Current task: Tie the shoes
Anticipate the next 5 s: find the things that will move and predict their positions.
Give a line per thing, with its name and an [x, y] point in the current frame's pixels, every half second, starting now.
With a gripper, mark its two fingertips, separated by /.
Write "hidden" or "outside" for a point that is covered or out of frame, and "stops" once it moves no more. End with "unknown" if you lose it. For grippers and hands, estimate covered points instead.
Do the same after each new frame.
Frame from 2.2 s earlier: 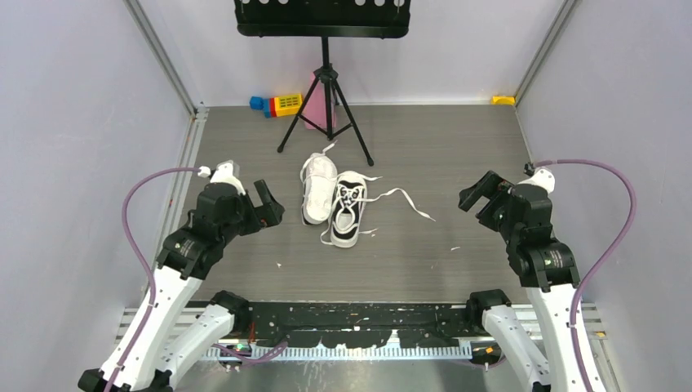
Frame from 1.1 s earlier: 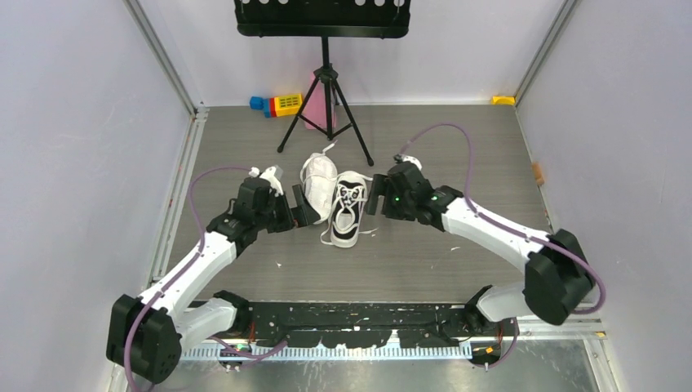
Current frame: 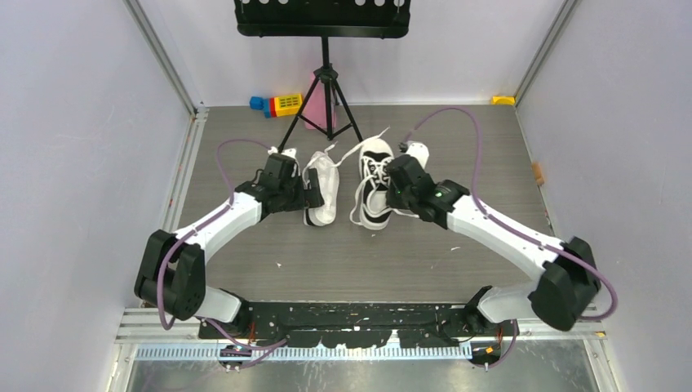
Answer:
black sneaker with white laces: [375, 184] [416, 188] [426, 195] [415, 210] [379, 220] [382, 207] [395, 184] [399, 182] [406, 183] [393, 207] [365, 239]
white-soled sneaker: [321, 188] [323, 189] [311, 189] [252, 191] [258, 199] stops
robot's left gripper: [295, 205]/[323, 201] [308, 192]/[339, 200] [305, 206]/[320, 207] [248, 203]/[270, 197] [269, 204]/[300, 199] [323, 232]/[348, 235] [345, 216]/[362, 212] [358, 218]/[371, 210] [361, 214]/[361, 214] [330, 215]/[331, 215] [315, 221]/[315, 221]
robot's right gripper: [390, 195]/[391, 195] [429, 199]/[430, 200] [440, 206]/[441, 207] [426, 222]/[427, 222] [385, 230]/[388, 230] [398, 212]/[399, 212] [410, 197]/[410, 197] [409, 195]/[409, 195] [418, 195]/[418, 195] [411, 216]/[411, 216] [368, 238]/[389, 239]

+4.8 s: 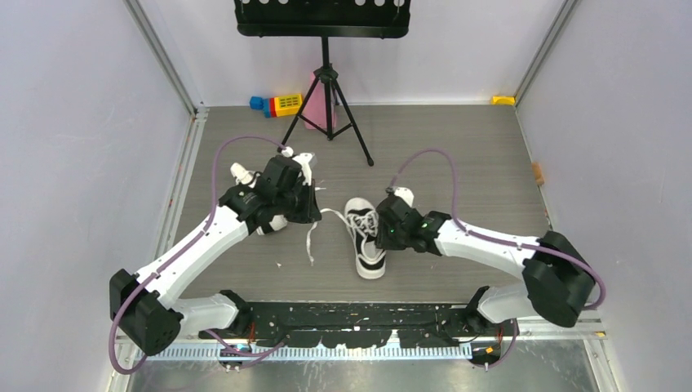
robot's left gripper: [320, 216]/[320, 216] [312, 226]/[312, 226] [312, 236]/[312, 236] [311, 234]/[312, 234] [306, 228]/[306, 228] [305, 206]/[305, 206] [380, 226]/[380, 226] [408, 232]/[409, 232] [415, 232]/[415, 232] [416, 233]/[416, 233] [377, 215]/[399, 221]
robot's right gripper: [377, 241]/[385, 241] [385, 213]/[414, 217] [398, 208]/[422, 218] [394, 214]/[405, 218] [418, 201]/[418, 201] [428, 193]/[428, 193] [406, 194]/[406, 194] [400, 191]/[400, 191] [387, 182]/[387, 182] [385, 182]/[385, 182] [393, 193]/[393, 193]

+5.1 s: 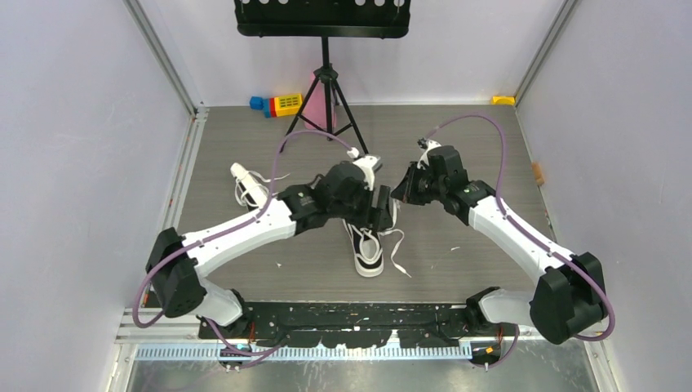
robot's left gripper: [370, 215]/[392, 222] [369, 217]/[379, 229] [373, 223]/[376, 232] [369, 227]/[370, 229] [365, 217]/[365, 218] [365, 216]/[366, 217] [365, 214]/[365, 215] [367, 216]/[367, 216] [366, 218]/[368, 219] [348, 215]/[356, 217] [341, 221]/[346, 222]
robot's right gripper: [394, 194]/[394, 194] [405, 210]/[405, 210] [406, 213]/[406, 213] [406, 213]/[406, 213] [396, 213]/[396, 213] [382, 219]/[382, 219] [364, 224]/[364, 224] [365, 218]/[365, 218] [358, 215]/[358, 215] [354, 210]/[354, 210] [351, 210]/[351, 210]

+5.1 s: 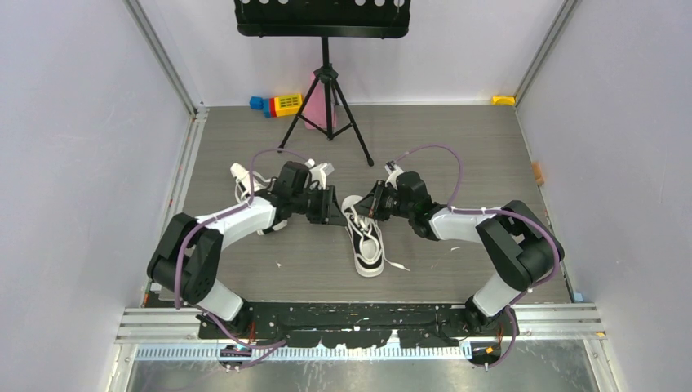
robot's left gripper: [342, 222]/[347, 222] [351, 218]/[356, 217] [354, 217]/[361, 216] [361, 217]/[362, 217] [352, 214]/[353, 214] [351, 217]/[355, 218] [359, 214]/[363, 214] [359, 213]/[366, 212] [357, 210]/[363, 208] [345, 215]/[351, 212] [348, 216]/[352, 213]
robot's right gripper: [351, 210]/[351, 210] [351, 210]/[351, 210] [352, 208]/[352, 208] [353, 207]/[353, 207] [364, 208]/[369, 210] [365, 212]/[370, 213] [364, 213]/[365, 213] [362, 212]/[362, 212] [357, 210]/[357, 210] [353, 204]/[353, 204] [353, 205]/[353, 205]

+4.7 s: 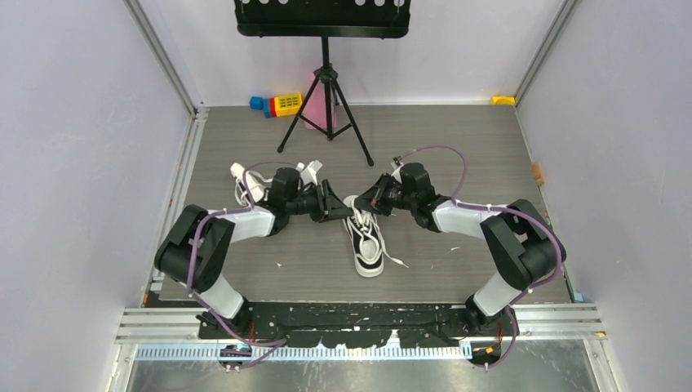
robot's left gripper: [347, 215]/[352, 212] [346, 215]/[349, 212] [351, 217]/[354, 214] [355, 213]/[359, 209] [361, 214]/[363, 212] [359, 215]/[359, 215] [356, 216]/[356, 216] [353, 220]/[353, 220] [359, 215]/[359, 215] [348, 216]/[348, 216] [319, 223]/[320, 223]
robot's right gripper: [352, 203]/[352, 203] [355, 207]/[355, 207] [354, 207]/[354, 207] [354, 206]/[354, 206] [354, 205]/[354, 205] [357, 204]/[359, 205] [362, 201]/[370, 206] [356, 205]/[362, 208] [354, 203]/[356, 204] [363, 209]/[363, 209] [375, 217]/[375, 217]

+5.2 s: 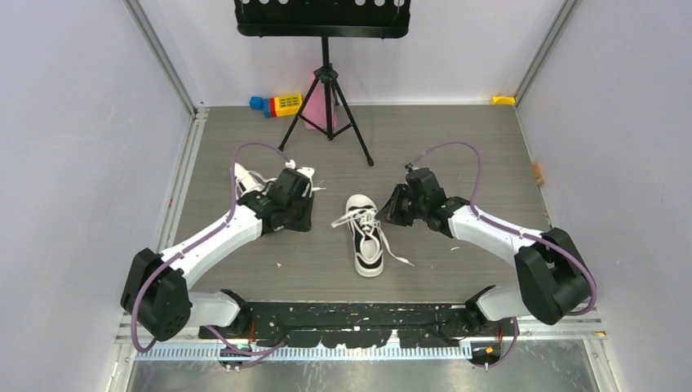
robot's left gripper: [305, 224]/[310, 225] [315, 220]/[327, 223] [351, 216]/[358, 219] [346, 213]/[347, 213] [317, 208]/[317, 208] [299, 211]/[300, 211] [300, 216]/[300, 216] [300, 213]/[300, 213] [295, 216]/[295, 216] [274, 223]/[274, 223] [274, 233]/[274, 233]
robot's right gripper: [377, 217]/[377, 217] [379, 219]/[379, 219] [378, 220]/[378, 220] [379, 220]/[379, 220] [377, 213]/[377, 213] [376, 212]/[393, 215] [389, 242]/[408, 242] [393, 249]/[401, 247] [426, 214]/[426, 214] [463, 217]/[463, 217] [472, 225]/[472, 225]

